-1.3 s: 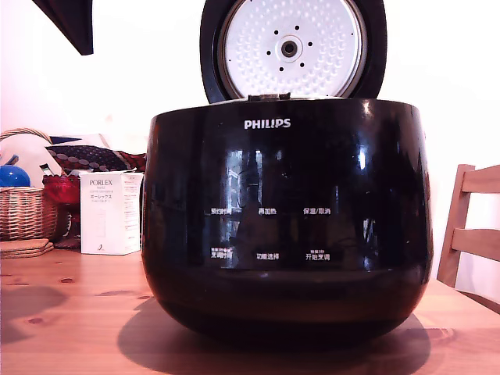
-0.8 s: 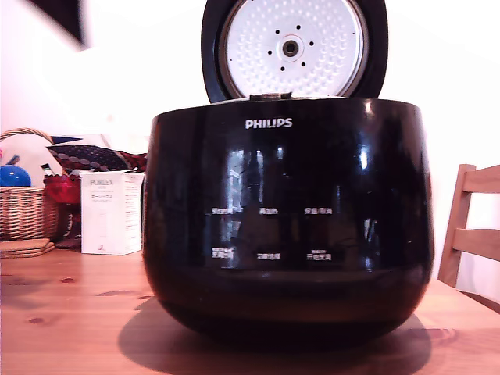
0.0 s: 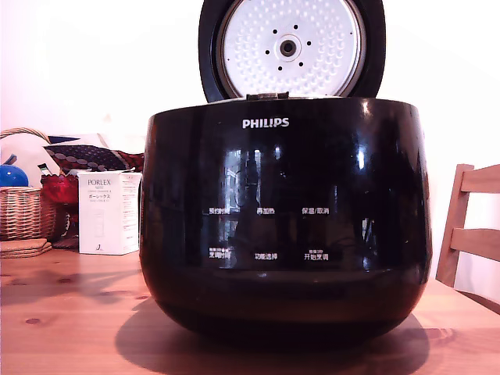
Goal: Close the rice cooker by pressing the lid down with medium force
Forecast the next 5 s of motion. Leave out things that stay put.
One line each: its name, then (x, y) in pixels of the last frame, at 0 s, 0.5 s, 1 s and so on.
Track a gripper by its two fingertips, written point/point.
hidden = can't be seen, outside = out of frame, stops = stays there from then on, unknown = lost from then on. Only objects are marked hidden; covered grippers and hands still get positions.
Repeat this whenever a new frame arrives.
black rice cooker lid: (291, 45) (290, 45) (290, 44) (290, 44) (287, 43) (286, 44) (286, 47) (287, 48) (287, 47) (287, 49) (287, 59)

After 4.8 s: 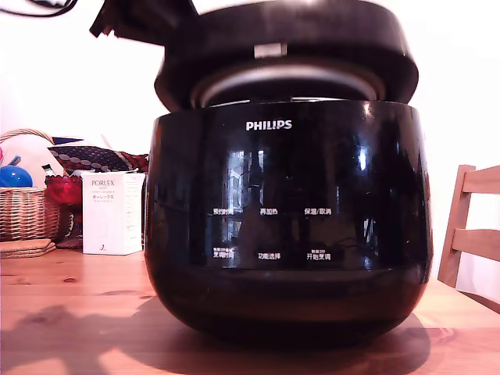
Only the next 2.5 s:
black rice cooker lid: (287, 52) (287, 68) (287, 68) (287, 72) stops
black robot gripper: (205, 48)/(214, 41) (209, 66)/(219, 59) (204, 67)/(214, 60) (226, 65)/(236, 58) (236, 67)/(247, 60) (236, 67)/(247, 59)

